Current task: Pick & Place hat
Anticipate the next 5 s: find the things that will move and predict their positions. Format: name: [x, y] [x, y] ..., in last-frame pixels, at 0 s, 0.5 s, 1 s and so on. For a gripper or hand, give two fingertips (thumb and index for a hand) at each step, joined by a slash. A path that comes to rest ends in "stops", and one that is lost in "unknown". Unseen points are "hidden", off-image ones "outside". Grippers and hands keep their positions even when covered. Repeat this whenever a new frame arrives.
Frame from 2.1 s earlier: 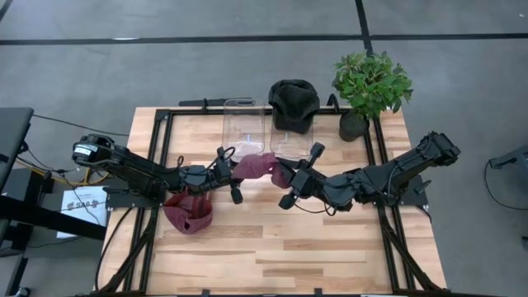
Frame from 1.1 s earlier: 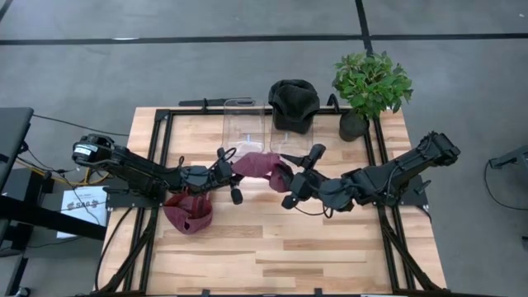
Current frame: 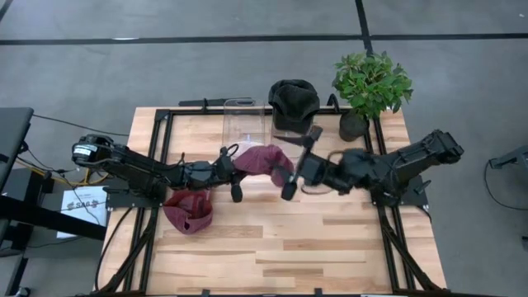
robot's left gripper: [255, 167]/[255, 168] [256, 177]/[256, 177] [255, 180]/[255, 180] [253, 175]/[253, 175] [253, 175]/[253, 175] [253, 173]/[253, 174] [253, 176]/[253, 177] [253, 179]/[253, 179] [253, 178]/[253, 179] [253, 175]/[253, 176] [250, 170]/[250, 170]
robot's right gripper: [264, 157]/[273, 137] [251, 152]/[256, 136] [251, 140]/[257, 129] [269, 140]/[275, 128] [253, 140]/[263, 127] [244, 156]/[252, 144] [244, 136]/[250, 124] [251, 113]/[264, 102] [245, 141]/[257, 127] [238, 149]/[247, 137] [251, 154]/[256, 143]

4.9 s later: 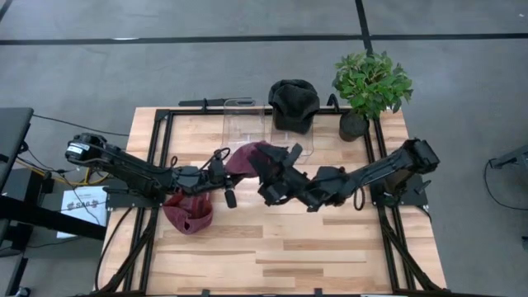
robot's left gripper: [251, 170]/[251, 171] [250, 169]/[250, 170] [246, 163]/[246, 163] stops
robot's right gripper: [247, 156]/[254, 144] [261, 143]/[272, 130] [274, 151]/[287, 136] [277, 143]/[290, 129] [273, 152]/[282, 138] [269, 187]/[269, 168] [273, 152]/[278, 134] [275, 159]/[278, 141] [269, 162]/[272, 144] [265, 161]/[267, 145] [264, 157]/[266, 147]

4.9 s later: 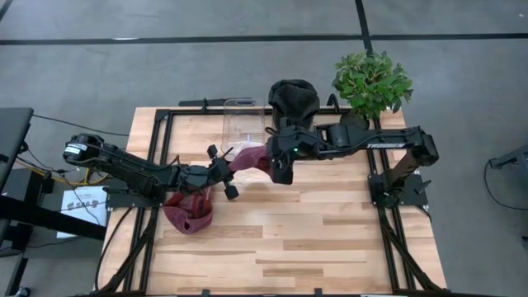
maroon baseball cap: [261, 162] [259, 164] [262, 161] [259, 141] [256, 120] [252, 115] [247, 114] [246, 109] [246, 105] [245, 100] [246, 98]
human hand: outside outside outside outside outside [268, 295]/[267, 290] [272, 285]/[272, 279] [271, 271]/[273, 263] [271, 260]/[273, 252] [273, 251]/[277, 243] [279, 243]/[285, 236]
robot's left gripper: [245, 163]/[245, 163] [245, 163]/[246, 166] [243, 160]/[246, 168] [228, 162]/[232, 173] [221, 161]/[224, 172] stops
robot's right gripper: [265, 159]/[266, 145] [262, 152]/[262, 152] [262, 148]/[262, 148] [257, 129]/[257, 128] [250, 105]/[250, 105] [240, 106]/[240, 106] [244, 104]/[244, 104] [244, 97]/[244, 97] [242, 94]/[243, 92] [239, 84]/[242, 75] [249, 77]/[253, 68]

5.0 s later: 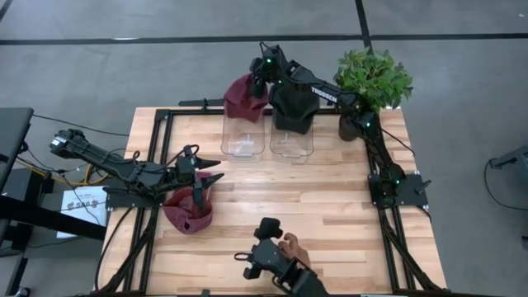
human hand: [279, 243]/[285, 236] [275, 249]/[280, 241] [282, 258]/[287, 250] [297, 279]/[301, 271] outside outside outside outside outside outside outside
robot's left gripper: [221, 163]/[224, 174] [221, 163]/[224, 174] [221, 163]/[224, 174] [221, 165]/[224, 176] [221, 171]/[224, 181] [220, 184]/[221, 195] [219, 188]/[219, 199] [219, 188]/[219, 199] [219, 188]/[219, 199] [220, 188]/[220, 199] [228, 183]/[229, 194]
robot's right gripper: [249, 77]/[253, 68] [246, 83]/[249, 73] [250, 82]/[253, 73] [257, 84]/[259, 75] [265, 111]/[265, 104] [271, 143]/[270, 138] [275, 170]/[273, 165] [282, 165]/[280, 159] [291, 164]/[292, 159] [292, 175]/[292, 171] [290, 178]/[291, 173]

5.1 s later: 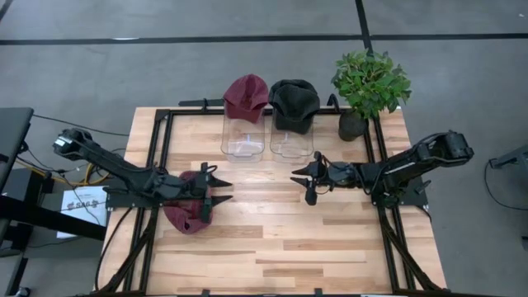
robot's left gripper: [231, 185]/[232, 196] [240, 185]/[242, 195] [235, 182]/[238, 190] [235, 181]/[237, 190] [231, 181]/[233, 190] [211, 187]/[217, 193] [205, 183]/[211, 189] [205, 187]/[212, 194] [206, 189]/[212, 195] [206, 188]/[213, 194] [204, 191]/[205, 191]

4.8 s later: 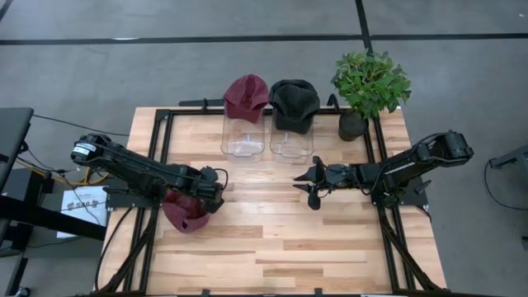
maroon baseball cap: [187, 203] [202, 209] [216, 214] [231, 205] [242, 193] [237, 183] [235, 179] [235, 179] [234, 180] [233, 181] [233, 190]
robot's left gripper: [206, 189]/[210, 193] [206, 194]/[206, 194] [224, 211]/[224, 211] [233, 206]/[233, 206] [238, 211]/[237, 212] [235, 204]/[235, 204] [233, 199]/[233, 200] [232, 198]/[232, 199] [233, 200]/[233, 200] [237, 199]/[237, 200] [242, 208]/[242, 210]
robot's right gripper: [293, 185]/[293, 181] [293, 185]/[293, 181] [293, 185]/[293, 181] [293, 185]/[293, 181] [293, 185]/[293, 181] [288, 180]/[288, 175] [283, 172]/[284, 168] [266, 183]/[268, 175] [264, 184]/[266, 173] [258, 180]/[259, 176] [259, 181]/[259, 181]

